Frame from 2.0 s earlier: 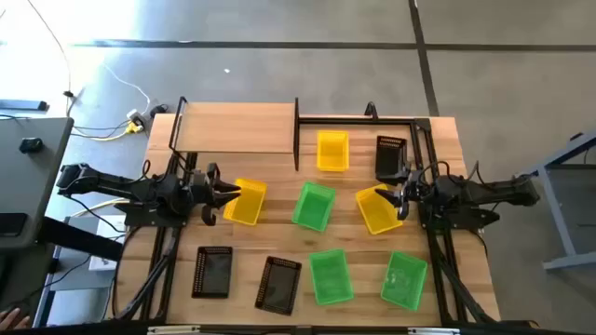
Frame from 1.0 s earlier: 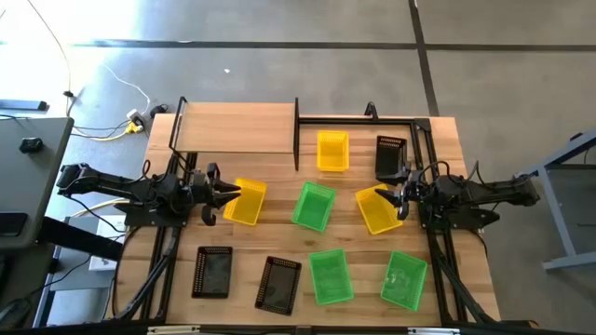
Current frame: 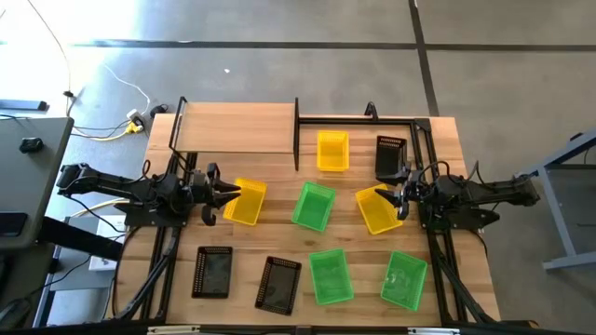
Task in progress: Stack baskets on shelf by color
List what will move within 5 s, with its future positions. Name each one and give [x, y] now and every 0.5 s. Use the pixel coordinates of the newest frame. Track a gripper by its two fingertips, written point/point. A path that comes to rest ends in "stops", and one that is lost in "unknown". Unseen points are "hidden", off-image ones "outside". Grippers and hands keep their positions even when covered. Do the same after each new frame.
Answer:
robot's right gripper: [374, 190]/[375, 180] [374, 190]/[375, 180] [374, 188]/[376, 178] [374, 188]/[376, 177] [379, 173]/[381, 167] [389, 155]/[391, 152] [402, 141]/[406, 137] [395, 141]/[403, 137] [395, 153]/[405, 149] [387, 166]/[396, 160] [383, 174]/[391, 166]

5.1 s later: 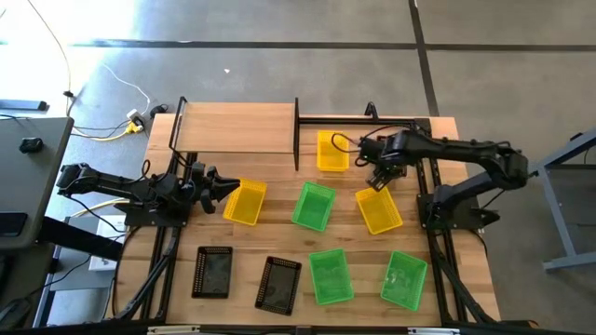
black plastic basket: [391, 158] [391, 158] [391, 158] [392, 158] [399, 160] [388, 154] [370, 149] [351, 145] [332, 134] [312, 117] [298, 121]
robot's right gripper: [383, 175]/[391, 168] [383, 179]/[390, 171] [385, 180]/[391, 172] [389, 177]/[392, 173] [393, 174]/[393, 174] [385, 168]/[385, 168] [364, 167]/[364, 167] [347, 171]/[347, 171] [329, 162]/[329, 162] [312, 146]/[312, 146] [298, 140]/[298, 140]

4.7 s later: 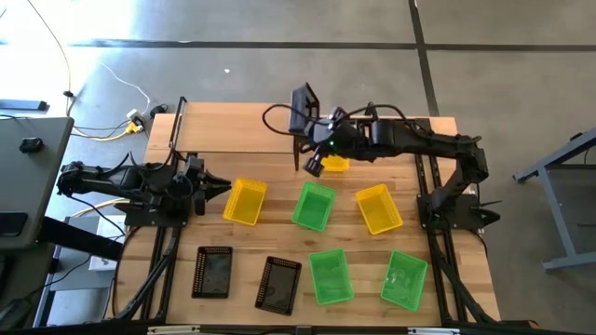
black plastic basket: [304, 110] [294, 128] [286, 160] [277, 195] [276, 202] [276, 203] [275, 208] [275, 213] [275, 221] [275, 229] [273, 230]
robot's left gripper: [231, 184]/[232, 188] [231, 184]/[232, 187] [232, 192]/[232, 196] [233, 206]/[232, 213] [238, 204]/[236, 209] [239, 200]/[240, 205] [249, 201]/[249, 208] [255, 207]/[252, 216] [259, 215]/[254, 224] stops
robot's right gripper: [306, 138]/[306, 138] [299, 153]/[299, 153] [297, 197]/[297, 197] [291, 223]/[291, 223] [286, 225]/[286, 225] [292, 225]/[292, 225] [292, 225]/[292, 225] [294, 233]/[294, 233] [294, 239]/[294, 239] stops

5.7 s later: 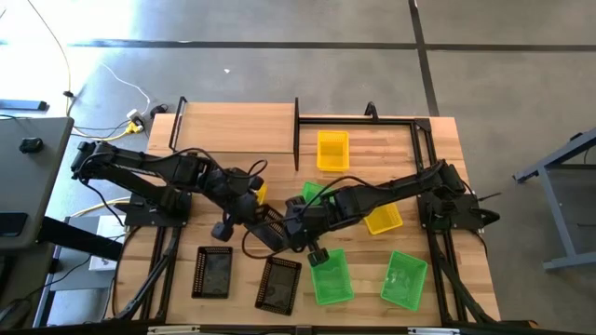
black plastic basket: [271, 228] [268, 225] [271, 210] [271, 195] [257, 160] [230, 123] [208, 111] [200, 120] [196, 125] [194, 127] [192, 128]
robot's left gripper: [260, 221]/[259, 223] [259, 222]/[258, 222] [259, 213]/[259, 214] [259, 203]/[259, 203] [252, 177]/[252, 177] [228, 130]/[228, 130] [212, 118]/[212, 118] [211, 127]/[211, 127] [203, 127]/[203, 127] stops
robot's right gripper: [290, 239]/[290, 239] [289, 235]/[289, 235] [292, 232]/[292, 221] [298, 209]/[301, 198] [303, 172]/[309, 162] [311, 140]/[317, 130] [324, 115]/[329, 106] [327, 110]/[333, 101] [330, 106]/[336, 97] stops

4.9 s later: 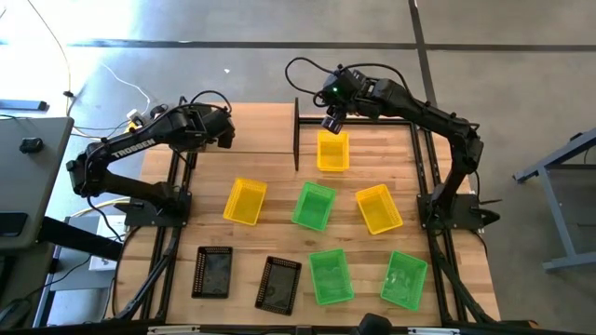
robot's left gripper: [203, 129]/[206, 130] [204, 123]/[210, 125] [204, 139]/[209, 141] [204, 152]/[209, 154] [192, 157]/[197, 159] [187, 152]/[192, 153] [191, 149]/[195, 150] [195, 147]/[200, 148] [201, 151]/[205, 153] [212, 163]/[215, 166] [224, 174]/[225, 178]
robot's right gripper: [330, 106]/[336, 97] [330, 106]/[336, 97] [330, 106]/[336, 97] [330, 106]/[336, 97] [330, 106]/[336, 97] [330, 106]/[336, 97] [330, 106]/[336, 97] [330, 106]/[336, 98] [325, 130]/[331, 122] [313, 171]/[317, 162] [308, 209]/[311, 200]

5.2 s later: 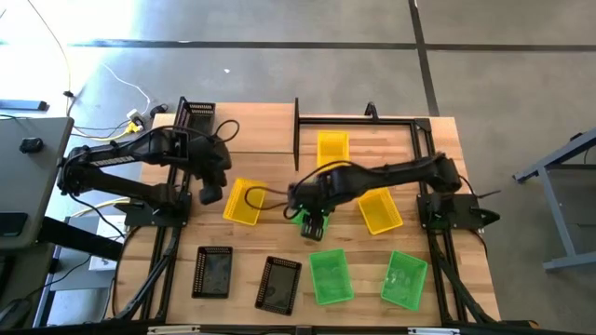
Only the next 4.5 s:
green plastic basket: [314, 206] [314, 206] [314, 206] [313, 207] [307, 208] [294, 205] [280, 190] [271, 160] [272, 125] [278, 113]
robot's right gripper: [307, 220]/[309, 210] [305, 230]/[308, 221] [309, 231]/[311, 223] [313, 230]/[313, 229] [308, 228]/[308, 228] [291, 226]/[291, 226] [289, 213]/[289, 213] [281, 182]/[281, 182] [278, 146]/[278, 146] [281, 139]/[281, 139]

